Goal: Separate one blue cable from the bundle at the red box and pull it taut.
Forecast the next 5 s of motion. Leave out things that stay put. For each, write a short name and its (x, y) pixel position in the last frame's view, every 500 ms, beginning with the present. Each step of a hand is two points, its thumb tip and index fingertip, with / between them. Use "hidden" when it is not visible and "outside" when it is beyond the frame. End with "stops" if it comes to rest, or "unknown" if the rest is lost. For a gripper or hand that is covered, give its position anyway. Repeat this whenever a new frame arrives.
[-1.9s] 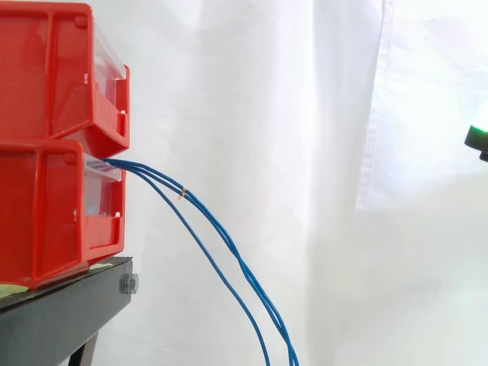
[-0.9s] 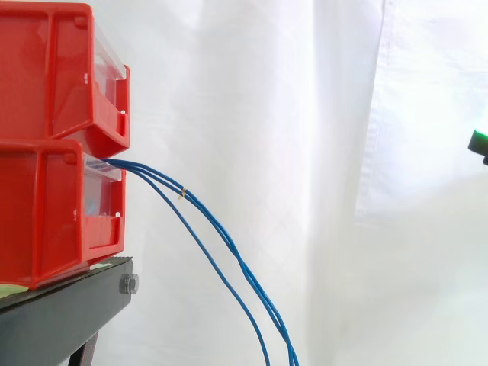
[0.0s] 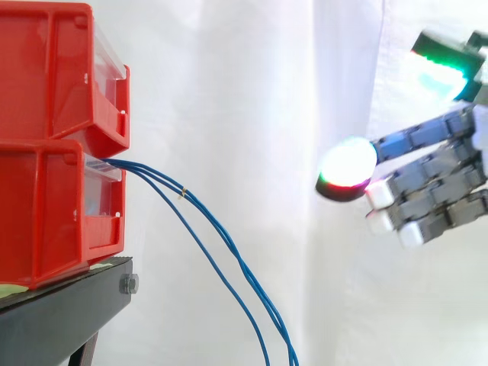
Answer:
single blue cable: (207, 255) (207, 255) (207, 255) (207, 255) (207, 255) (207, 255) (207, 255) (214, 249) (221, 242) (226, 237) (233, 229)
tied bundle of blue cables: (225, 236) (225, 236) (225, 236) (225, 236) (225, 236) (225, 236) (225, 236) (227, 235) (229, 234) (229, 235) (236, 231)
five-fingered robot hand: (421, 79)/(342, 165) (353, 142)/(281, 210) (313, 206)/(243, 265) (291, 212)/(222, 270) (269, 218)/(201, 276) (249, 220)/(182, 279) (242, 209)/(175, 268) (235, 198)/(170, 252) (228, 188)/(165, 236) (225, 180)/(162, 226) (223, 168)/(165, 216)

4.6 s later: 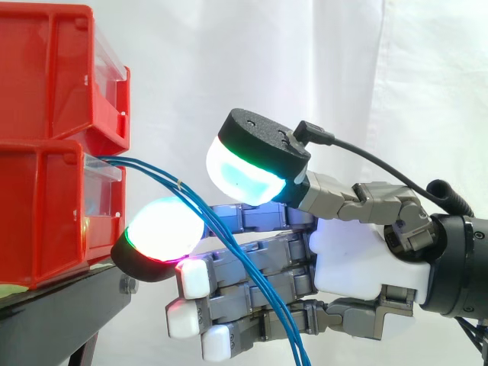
single blue cable: (226, 236) (235, 227) (239, 225) (244, 222) (250, 219) (245, 217) (251, 215) (252, 218) (254, 220) (262, 209) (268, 206)
tied bundle of blue cables: (228, 235) (238, 230) (242, 226) (245, 223) (248, 218) (242, 217) (250, 215) (251, 218) (252, 220) (259, 207) (266, 206)
five-fingered robot hand: (226, 179)/(162, 226) (223, 165)/(165, 213) (228, 154)/(165, 208) (234, 166)/(171, 205) (231, 175)/(181, 199) (233, 184)/(189, 198) (237, 181)/(200, 198) (235, 185)/(204, 205) (237, 189)/(208, 209) (234, 170)/(205, 193) (239, 169)/(209, 190)

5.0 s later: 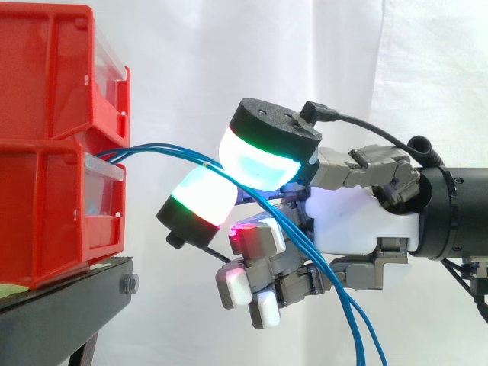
single blue cable: (268, 206) (268, 214) (268, 223) (272, 230) (280, 221) (283, 220) (285, 218) (278, 223) (296, 207) (304, 203) (305, 207)
tied bundle of blue cables: (266, 206) (266, 219) (267, 231) (270, 234) (279, 231) (278, 228) (263, 228) (267, 230) (235, 242) (219, 248) (214, 249)
five-fingered robot hand: (239, 169)/(209, 190) (261, 198)/(226, 217) (283, 228)/(243, 243) (281, 225)/(255, 253) (299, 229)/(264, 242) (316, 232)/(263, 238) (265, 182)/(253, 239) (284, 219)/(253, 240) (280, 174)/(257, 217) (277, 163)/(260, 210) (275, 173)/(262, 214)

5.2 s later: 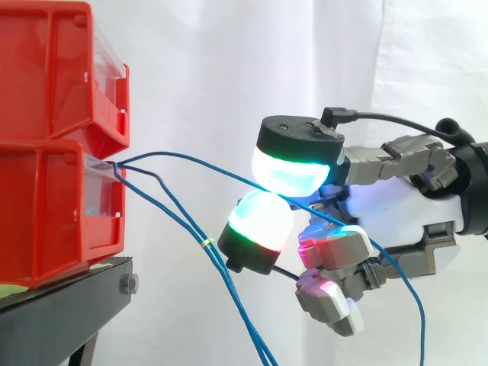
single blue cable: (306, 208) (308, 194) (310, 181) (313, 173) (314, 175) (316, 177) (320, 178) (319, 179) (313, 175) (308, 177) (304, 197)
five-fingered robot hand: (274, 178)/(263, 216) (276, 163)/(264, 197) (277, 148)/(264, 179) (280, 141)/(266, 169) (285, 144)/(271, 171) (291, 147)/(275, 173) (292, 147)/(276, 173) (291, 149)/(277, 175) (291, 150)/(276, 176) (292, 155)/(277, 181) (299, 182)/(284, 210)

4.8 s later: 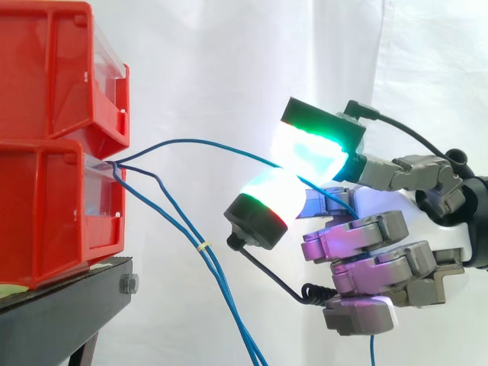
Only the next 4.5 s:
single blue cable: (304, 181) (303, 223) (303, 238) (305, 223) (303, 220) stops
five-fingered robot hand: (294, 162)/(279, 189) (312, 213)/(297, 244) (321, 233)/(309, 266) (311, 214)/(300, 246) (310, 210)/(298, 242) stops

